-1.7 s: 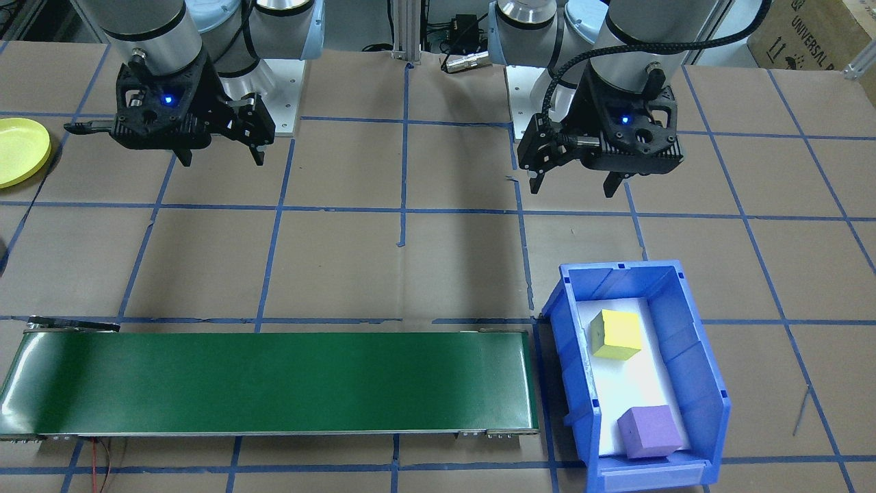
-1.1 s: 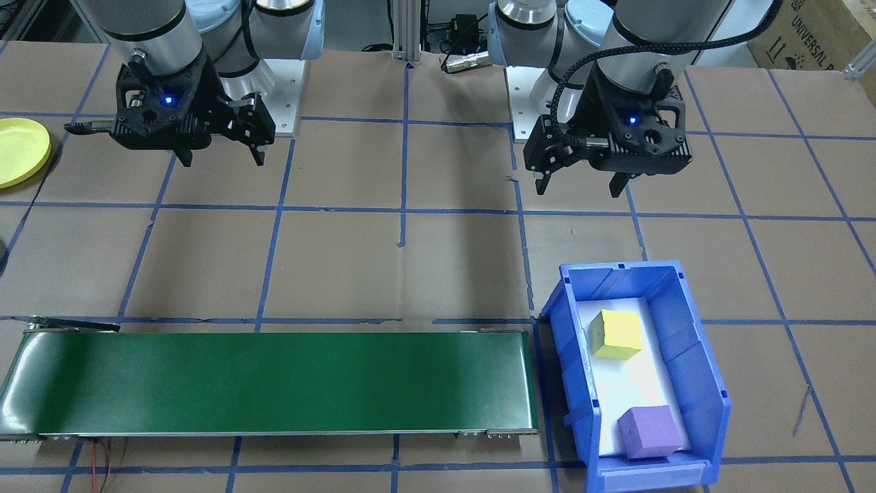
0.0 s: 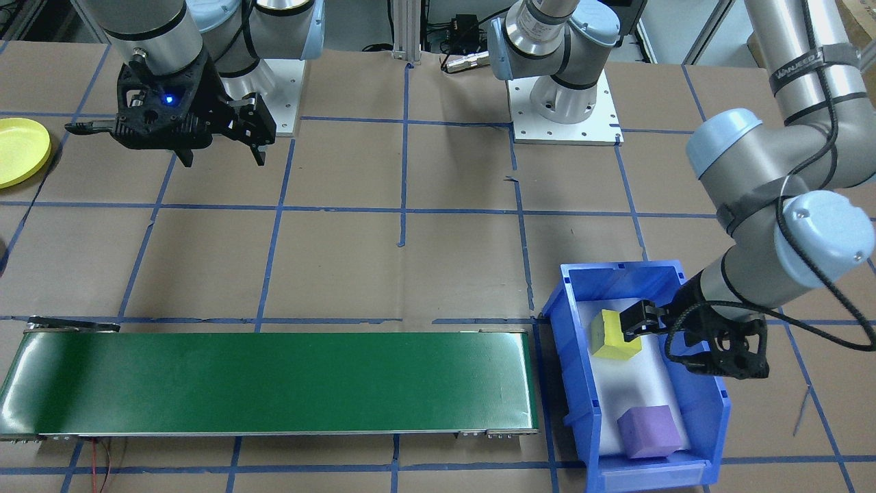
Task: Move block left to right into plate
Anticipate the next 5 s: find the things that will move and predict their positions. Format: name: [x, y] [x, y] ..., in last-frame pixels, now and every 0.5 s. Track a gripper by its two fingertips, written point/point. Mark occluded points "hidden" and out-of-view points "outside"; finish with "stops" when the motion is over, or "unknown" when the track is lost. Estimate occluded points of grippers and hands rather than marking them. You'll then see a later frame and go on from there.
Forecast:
yellow block: [616, 334] [618, 336] [620, 338] [602, 342] [579, 347] [539, 357] [496, 368] [480, 370] [460, 369] [439, 368] [417, 367]
robot's left gripper: [684, 340]/[629, 336] [639, 332]/[596, 328] [624, 336]/[602, 334] [651, 349]/[626, 348] [611, 340]/[581, 338] [525, 360]/[494, 356] [527, 365]/[469, 357] [526, 363]/[466, 356] [539, 344]/[472, 337] [637, 370]/[569, 365] [688, 407]/[626, 406]
robot's right gripper: [260, 161]/[193, 163] [261, 162]/[194, 163] [261, 161]/[194, 163] [261, 162]/[194, 163] [261, 162]/[194, 163] [260, 162]/[194, 164] [259, 162]/[193, 164] [254, 162]/[186, 164] [212, 167]/[139, 174] [177, 201]/[107, 215] [155, 250]/[90, 277]

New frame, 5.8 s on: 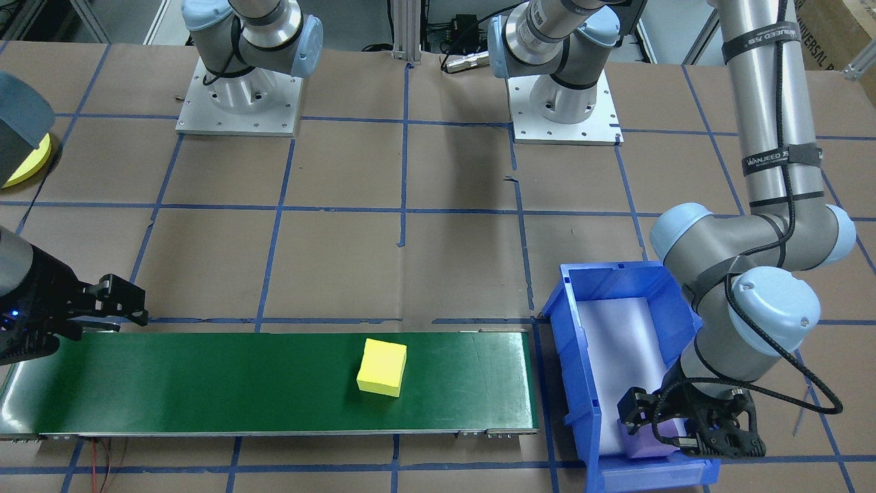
yellow block: [382, 367] [358, 368] [335, 368] [311, 368] [289, 368] [266, 368] [244, 368] [221, 368] [199, 368] [177, 369] [155, 369]
purple block: [649, 431] [652, 432] [654, 432] [637, 420] [602, 395] [566, 370] [535, 360] [510, 365] [485, 370] [462, 372] [440, 371]
robot's left gripper: [685, 432]/[631, 430] [681, 441]/[628, 439] [669, 442]/[630, 440] [670, 440]/[632, 440] [684, 402]/[644, 405] [625, 358]/[584, 360] [537, 369]/[499, 367] [532, 380]/[475, 373] [527, 377]/[468, 370] [517, 335]/[452, 328] [552, 255]/[483, 249]
robot's right gripper: [146, 323]/[86, 335] [153, 356]/[102, 352] [156, 379]/[111, 372] [135, 378]/[95, 370] [142, 355]/[106, 348] [137, 361]/[101, 352] [136, 363]/[99, 355] [138, 363]/[100, 356] [140, 364]/[104, 358] [143, 362]/[106, 357] [146, 360]/[109, 355]

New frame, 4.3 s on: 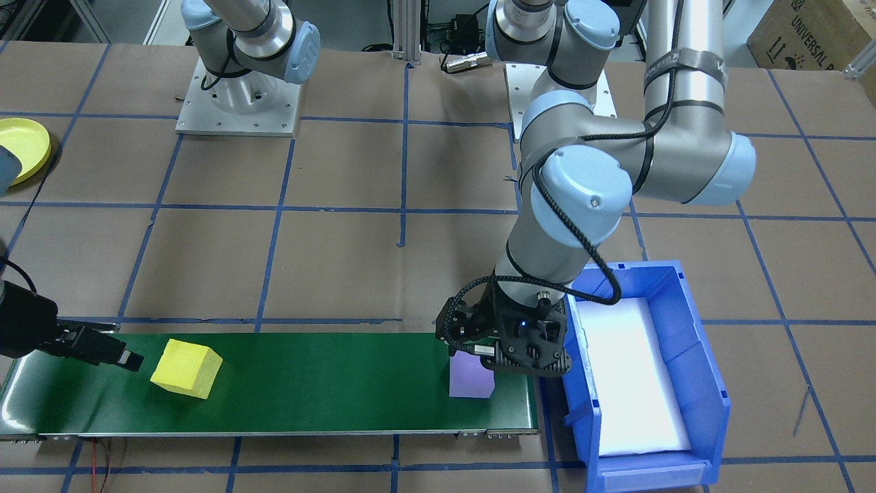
yellow block: [186, 368] [164, 369] [142, 370] [123, 371] [100, 365] [45, 321] [2, 271] [4, 203] [6, 152] stops
purple block: [471, 373] [450, 372] [428, 371] [406, 372] [384, 373] [362, 373] [340, 373] [318, 373] [295, 374] [274, 374] [253, 374]
robot's left gripper: [517, 358]/[454, 352] [532, 288]/[464, 280] [562, 223]/[493, 218] [592, 195]/[526, 191] [611, 184]/[545, 182] stops
robot's right gripper: [141, 365]/[104, 359] [144, 359]/[107, 355] [145, 364]/[109, 358] [140, 374]/[102, 369] [128, 367]/[116, 365] [92, 353]/[80, 352] outside [2, 178]/outside [9, 144]/outside [18, 150]/outside outside

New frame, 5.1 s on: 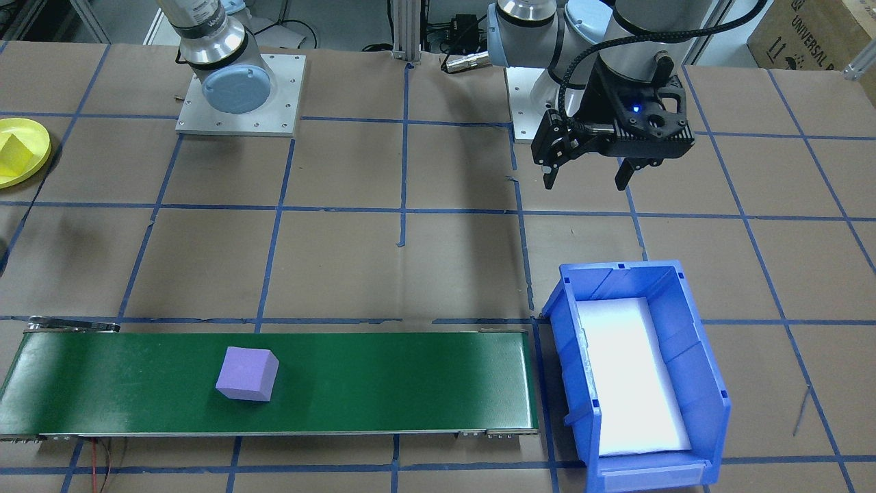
purple block: [248, 374] [224, 374] [202, 374] [179, 374] [156, 374] [135, 375] [119, 374] [109, 374] hidden hidden hidden
robot's right gripper: outside outside [56, 344]/[9, 342] [131, 371]/[95, 358] [149, 384]/[115, 371] [157, 385]/[124, 373] [155, 376]/[140, 372] [127, 362]/[109, 359] [28, 313]/[7, 315] outside outside

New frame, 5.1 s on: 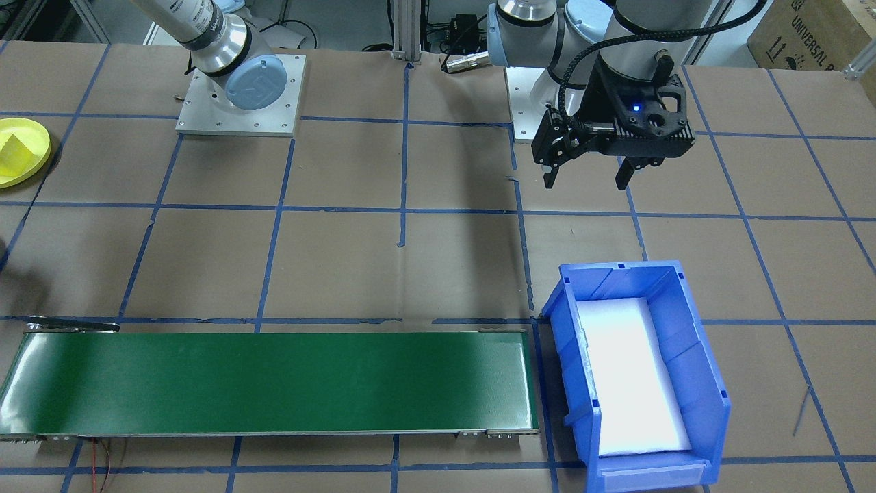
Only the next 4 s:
robot's right gripper: outside outside [3, 225]/outside [153, 195]/[88, 199] [274, 132]/[205, 139] [254, 153]/[182, 157] [244, 153]/[172, 155] [241, 143]/[168, 145] [243, 139]/[170, 142]

